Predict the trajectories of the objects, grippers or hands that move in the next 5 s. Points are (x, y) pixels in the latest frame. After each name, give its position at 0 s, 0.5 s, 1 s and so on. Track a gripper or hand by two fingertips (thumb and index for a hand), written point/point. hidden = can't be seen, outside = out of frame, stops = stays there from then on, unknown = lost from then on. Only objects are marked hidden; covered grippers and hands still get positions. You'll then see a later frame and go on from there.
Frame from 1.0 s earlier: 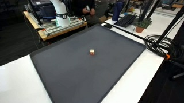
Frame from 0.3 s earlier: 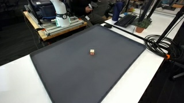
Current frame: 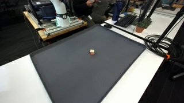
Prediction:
human hand on the left: (92, 1)/(94, 2) (89, 0)/(91, 1) (87, 0)/(89, 1) (89, 6)/(91, 8) (89, 7)/(90, 10) (89, 6)/(90, 8) outside outside outside outside outside
gripper: (72, 1)/outside (72, 1)/outside (72, 1)/outside (68, 3)/(78, 3) (70, 20)/(77, 15) (74, 21)/(79, 18) (89, 31)/(89, 26) (90, 33)/(90, 28) (86, 42)/(86, 35) (87, 48)/(88, 41) (87, 52)/(87, 45)

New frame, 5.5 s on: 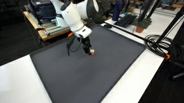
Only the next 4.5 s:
gripper: (89, 55)/(90, 48) (90, 55)/(91, 50) (89, 55)/(90, 52) (89, 54)/(90, 51) (89, 52)/(90, 49) (89, 52)/(90, 49) (89, 52)/(90, 49) (89, 52)/(90, 49) (89, 53)/(89, 51) (88, 55)/(89, 51)

